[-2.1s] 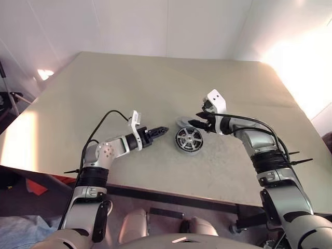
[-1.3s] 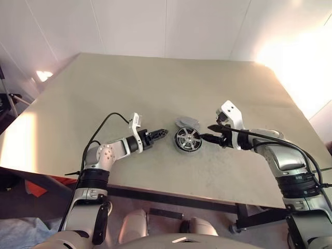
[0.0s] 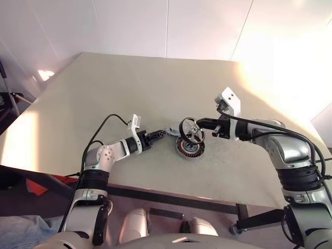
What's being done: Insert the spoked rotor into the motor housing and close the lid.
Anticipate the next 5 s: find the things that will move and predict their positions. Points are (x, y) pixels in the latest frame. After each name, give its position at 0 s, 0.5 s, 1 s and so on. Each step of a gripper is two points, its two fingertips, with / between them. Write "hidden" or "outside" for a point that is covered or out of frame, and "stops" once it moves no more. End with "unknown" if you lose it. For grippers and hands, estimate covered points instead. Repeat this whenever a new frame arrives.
spoked rotor: (192, 131) (201, 133) (211, 135) hidden (211, 135) (214, 134) (218, 133) stops
motor housing with copper coils: (190, 147) (190, 147) (189, 147) (189, 146) (189, 145) (191, 141) (195, 138) stops
gray round lid: (178, 130) (178, 129) (177, 129) (177, 129) (182, 122) (191, 116) (198, 115) (203, 117) (207, 120) stops
right gripper: (196, 123)/(198, 121) (204, 122)/(207, 118) (212, 121)/(216, 115) (189, 133)/(191, 126) (184, 127)/(186, 123) (191, 118)/(193, 115) (202, 116)/(204, 113) (210, 120)/(214, 116) (218, 125)/(224, 119) (218, 126)/(224, 122) (217, 128)/(221, 124)

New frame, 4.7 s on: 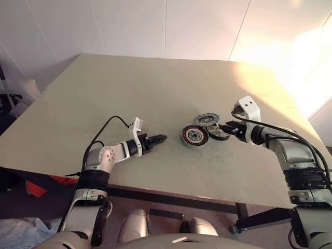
spoked rotor: (218, 132) (218, 131) (218, 132) (234, 126) (205, 126) (203, 130) (193, 127) (190, 126) (192, 128) (196, 128) (194, 132)
right gripper: (219, 127)/(225, 123) (215, 128)/(219, 125) (214, 129)/(217, 127) (230, 123)/(233, 120) (202, 123)/(205, 121) (199, 127)/(202, 125) (189, 125)/(192, 122) (186, 123)/(189, 121) (189, 126)/(192, 123) (192, 126)/(195, 123) (190, 130)/(193, 128)

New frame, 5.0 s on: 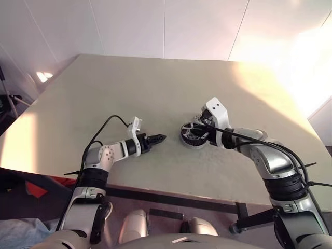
right gripper: (190, 130)/(193, 128) (191, 130)/(195, 127) (193, 125)/(196, 122) (192, 125)/(195, 122) (192, 128)/(195, 125) (192, 131)/(195, 128) (190, 132)/(198, 124) (190, 131)/(198, 124) (196, 135)/(202, 126) (210, 134)/(213, 121) (210, 138)/(210, 125)

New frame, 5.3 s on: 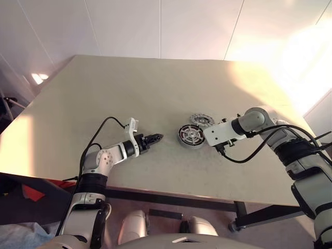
spoked rotor: (191, 135) (192, 133) (193, 131) (195, 128) (196, 127) (197, 127) (197, 127) (197, 127) (197, 127) (197, 126) (190, 128)
motor housing with copper coils: (191, 137) (192, 135) (193, 133) (195, 130) (196, 129) (197, 129) (197, 129) (197, 129) (197, 129) (196, 128) (190, 130)
gray round lid: (202, 120) (208, 126) (214, 134) (220, 141) (221, 143) (221, 143) (220, 143) (220, 143) (220, 143) (219, 143) (212, 148)
right gripper: (210, 141)/(209, 127) (211, 141)/(209, 126) (212, 143)/(209, 128) (212, 145)/(208, 129) (196, 142)/(194, 132) (189, 140)/(188, 134) (193, 141)/(193, 135) (197, 143)/(196, 136) (198, 141)/(197, 136) (197, 137)/(197, 133) (191, 139)/(192, 136)

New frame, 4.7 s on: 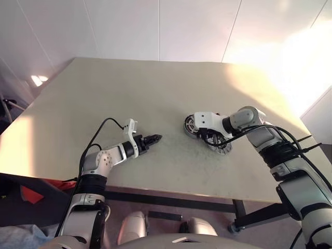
spoked rotor: (197, 125) (185, 130) (182, 140) (181, 142) (184, 143) (184, 144) (183, 145) (182, 143) (183, 143) stops
motor housing with copper coils: (196, 127) (185, 132) (182, 142) (181, 144) (183, 146) (184, 146) (183, 147) (182, 145) (182, 146) stops
gray round lid: (219, 143) (208, 151) (210, 157) (209, 157) (210, 158) (210, 159) (210, 160) (208, 155) (210, 153) stops
right gripper: (196, 135)/(197, 132) (188, 142)/(188, 139) (189, 153)/(189, 146) (201, 157)/(201, 153) (215, 159)/(215, 159) (222, 169)/(224, 172) (217, 171)/(219, 173) (216, 164)/(217, 165) (218, 157)/(219, 158) (213, 162)/(214, 164) (208, 168)/(209, 169)

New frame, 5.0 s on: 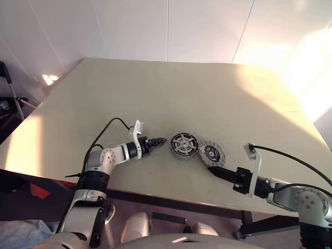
gray round lid: (212, 154) (213, 148) (206, 144) (188, 142) (183, 141) stops
left gripper: (167, 140)/(166, 141) (167, 139)/(166, 141) (168, 139)/(167, 141) (168, 139)/(167, 141) (166, 138)/(165, 140) (165, 138)/(164, 139) (163, 137)/(162, 138) (159, 135)/(158, 136) stops
right gripper: (208, 168)/(209, 169) (213, 154)/(214, 156) (207, 145)/(209, 146) (189, 140)/(192, 140) (179, 140)/(189, 132) (174, 142)/(186, 129) (173, 143)/(185, 130) stops

